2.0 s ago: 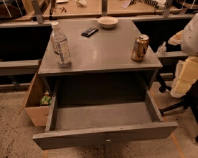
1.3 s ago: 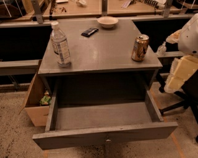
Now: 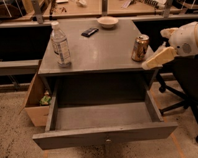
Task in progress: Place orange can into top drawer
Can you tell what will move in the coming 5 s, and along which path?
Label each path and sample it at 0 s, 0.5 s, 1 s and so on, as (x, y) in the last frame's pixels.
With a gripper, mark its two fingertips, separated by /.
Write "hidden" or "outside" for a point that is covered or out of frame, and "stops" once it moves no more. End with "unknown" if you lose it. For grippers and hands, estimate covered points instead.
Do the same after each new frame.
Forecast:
orange can: (140, 48) (140, 48) (140, 48) (140, 48) (140, 48) (140, 48) (140, 48) (140, 47) (141, 47) (139, 47) (136, 51)
white gripper with yellow fingers: (144, 66)/(161, 32) (138, 63)/(161, 36) (135, 62)/(161, 38) (134, 61)/(161, 39) (132, 60)/(161, 39) (130, 58)/(159, 39) (129, 57)/(157, 39) (132, 54)/(151, 41) (136, 50)/(145, 42) (134, 50)/(144, 43) (132, 54)/(141, 46)

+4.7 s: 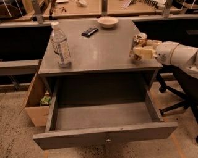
orange can: (138, 47) (135, 53) (132, 60) (126, 68) (115, 78) (106, 86) (97, 91) (91, 94) (86, 99) (83, 104) (83, 107)
white gripper with yellow fingers: (134, 50)/(144, 42) (131, 57)/(140, 48) (128, 64)/(137, 54) (123, 73)/(131, 63) (113, 83)/(120, 73) (104, 91)/(111, 80) (96, 96)/(101, 84) (90, 100)/(94, 87) (85, 105)/(89, 92) (82, 110)/(86, 96) (82, 113)/(85, 99)

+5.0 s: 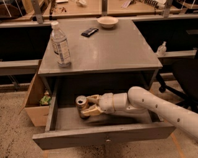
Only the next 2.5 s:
white gripper with yellow fingers: (82, 113)/(85, 99) (81, 113)/(86, 99) (85, 112)/(90, 97) (91, 110)/(97, 94) (96, 107)/(103, 90) (108, 100)/(116, 82)

